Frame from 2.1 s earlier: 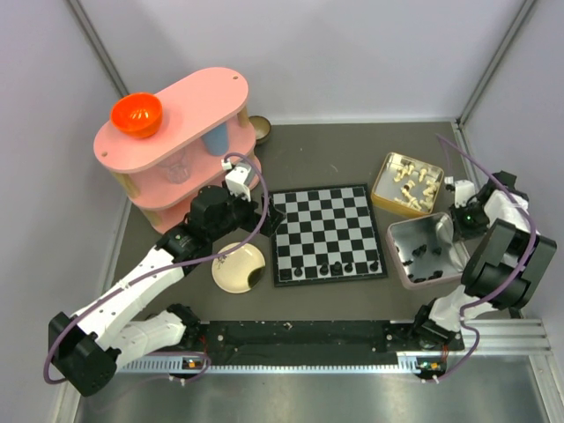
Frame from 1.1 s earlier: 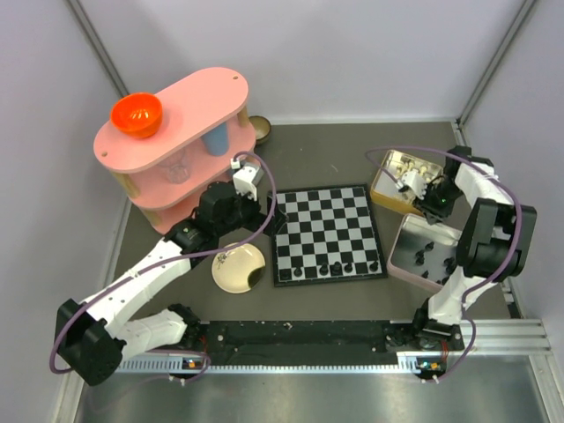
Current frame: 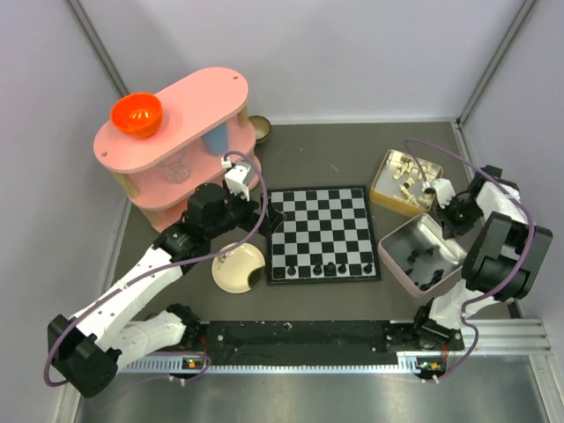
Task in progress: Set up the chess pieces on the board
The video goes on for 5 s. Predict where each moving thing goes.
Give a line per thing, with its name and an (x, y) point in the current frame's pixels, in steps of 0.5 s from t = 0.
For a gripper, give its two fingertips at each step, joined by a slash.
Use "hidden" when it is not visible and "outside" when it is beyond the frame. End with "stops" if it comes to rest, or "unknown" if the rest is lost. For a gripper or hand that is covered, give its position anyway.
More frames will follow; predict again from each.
pink metal tin: (422, 255) (431, 255) (434, 250) stops
black chess bishop: (409, 271) (409, 264) (408, 251) (408, 250) (408, 250) (408, 250) (412, 240) (385, 228) (328, 229) (324, 228) (322, 226)
robot's left gripper: (259, 205)/(284, 215) (262, 207)/(286, 217) (262, 207)/(286, 217) (262, 203)/(287, 214) (260, 199)/(285, 210) (259, 201)/(284, 210) (263, 203)/(287, 212) (285, 205)/(303, 208) (305, 220)/(313, 215) (320, 228)/(326, 224) (323, 229)/(326, 227)
robot's right gripper: (445, 238)/(445, 237) (467, 253)/(467, 253) (462, 256)/(473, 260) (440, 234)/(458, 221) (411, 254)/(413, 237) (408, 257)/(409, 245) (416, 249)/(416, 247) (383, 233)/(383, 231) (334, 234)/(334, 233) (328, 232)/(328, 231) (327, 234)/(327, 230)

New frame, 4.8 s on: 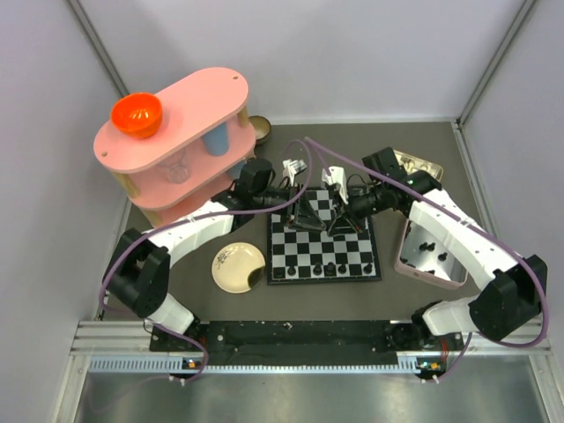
black chess bishop: (324, 228) (316, 221) (313, 210) (310, 204) (309, 204) (303, 215) (294, 240) (300, 258) (302, 266) stops
robot's left gripper: (323, 229)/(326, 228) (312, 220)/(313, 219) (310, 200)/(309, 199) (309, 200)/(308, 200) (309, 199)/(308, 198) (286, 201)/(291, 198) (227, 209)/(250, 204) (202, 227)/(228, 218) (196, 230)/(222, 221) (193, 233)/(220, 223) (190, 234)/(216, 224)
robot's right gripper: (327, 233)/(327, 231) (328, 239)/(331, 220) (315, 213)/(318, 199) (313, 200)/(313, 195) (313, 198)/(313, 197) (310, 207)/(311, 206) (298, 241)/(298, 239) (304, 262)/(304, 261) stops

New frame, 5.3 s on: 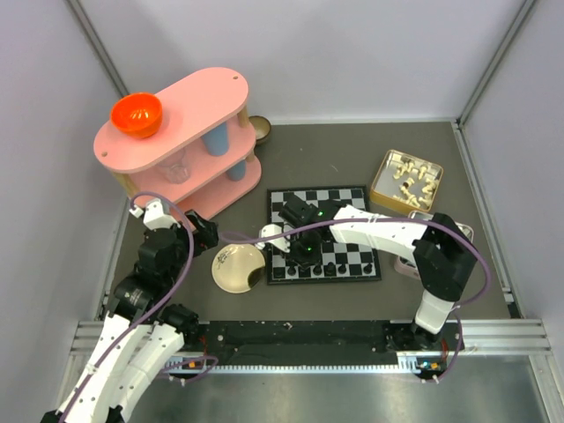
black chess knight: (405, 261) (405, 261) (405, 261) (405, 261) (405, 261) (405, 261) (405, 261) (405, 261) (404, 261) (399, 258) (396, 247)
black chess pawn: hidden hidden hidden hidden hidden hidden (431, 271) (431, 271) (429, 273) (424, 274) (413, 271)
robot's left gripper: (188, 234)/(214, 223) (188, 234)/(214, 223) (187, 234)/(214, 223) (187, 236)/(213, 225) (181, 234)/(208, 223) (212, 215)/(238, 210) (246, 206)/(268, 204) (253, 204)/(274, 204) (250, 206)/(271, 205) stops
robot's right gripper: (304, 265)/(304, 264) (304, 266)/(304, 265) (303, 268)/(303, 266) (303, 272)/(303, 266) (301, 264)/(302, 248) (351, 203)/(361, 185) (431, 213)/(449, 201) (434, 221)/(444, 211) (437, 220)/(439, 217) (436, 221)/(436, 221) (454, 237)/(454, 237)

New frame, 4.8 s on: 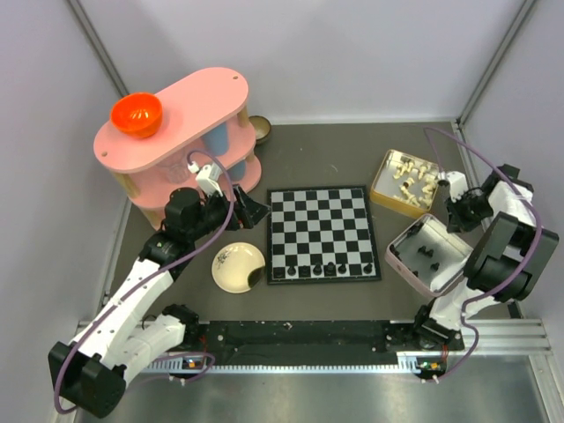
black chess knight: (394, 251) (400, 236) (403, 230) (404, 228) (404, 228) (404, 228) (404, 228) (404, 228) (404, 228) stops
black chess pawn: (415, 273) (408, 266) (400, 258) stops
robot's right gripper: (449, 231)/(449, 231) (465, 245)/(465, 245) (459, 254)/(459, 254) (459, 250)/(472, 254) (437, 223)/(451, 221) (403, 231)/(415, 229) (402, 233)/(410, 233) (397, 235)/(405, 235) (400, 231)/(402, 231) (405, 228)/(406, 228) (411, 227)/(412, 227)

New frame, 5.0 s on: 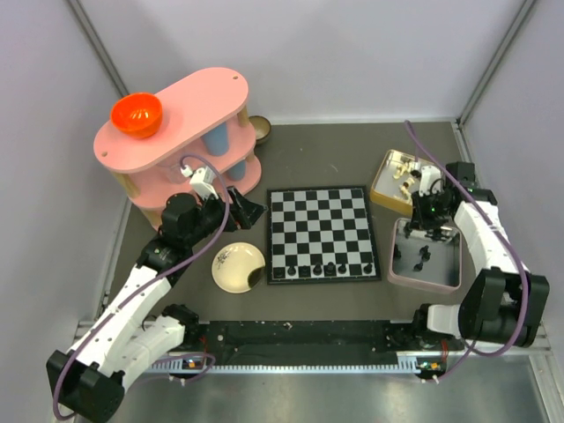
black chess knight: (408, 230) (379, 240) (355, 254) (355, 264) stops
robot's right gripper: (411, 227)/(412, 226) (383, 232)/(384, 232) (358, 253)/(359, 252) (359, 262)/(360, 262) (359, 263)/(359, 262) (359, 265)/(359, 264) (357, 267)/(359, 263) (358, 246)/(361, 241) (397, 246)/(402, 243) (401, 250)/(406, 248) (399, 252)/(403, 251)

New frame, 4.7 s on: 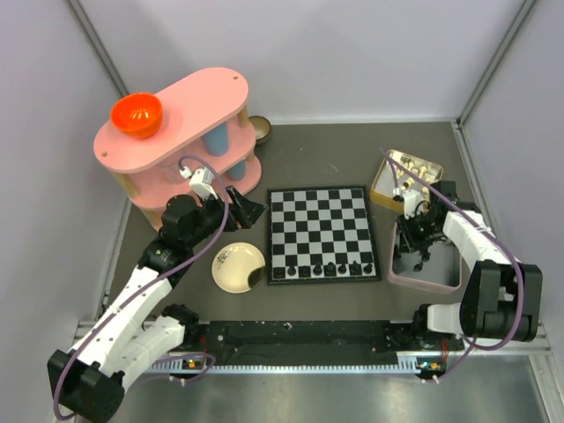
black chess pawn: (397, 255) (397, 255) (400, 256) (385, 251) (369, 246) (367, 254) stops
robot's right gripper: (401, 251)/(405, 249) (398, 253)/(402, 252) (403, 251)/(405, 251) (400, 233)/(402, 232) (370, 243)/(371, 242) (366, 252)/(367, 251) (367, 255)/(368, 254) (366, 255)/(368, 252) (364, 252)/(369, 246) (386, 223)/(392, 219) (399, 246)/(405, 242)

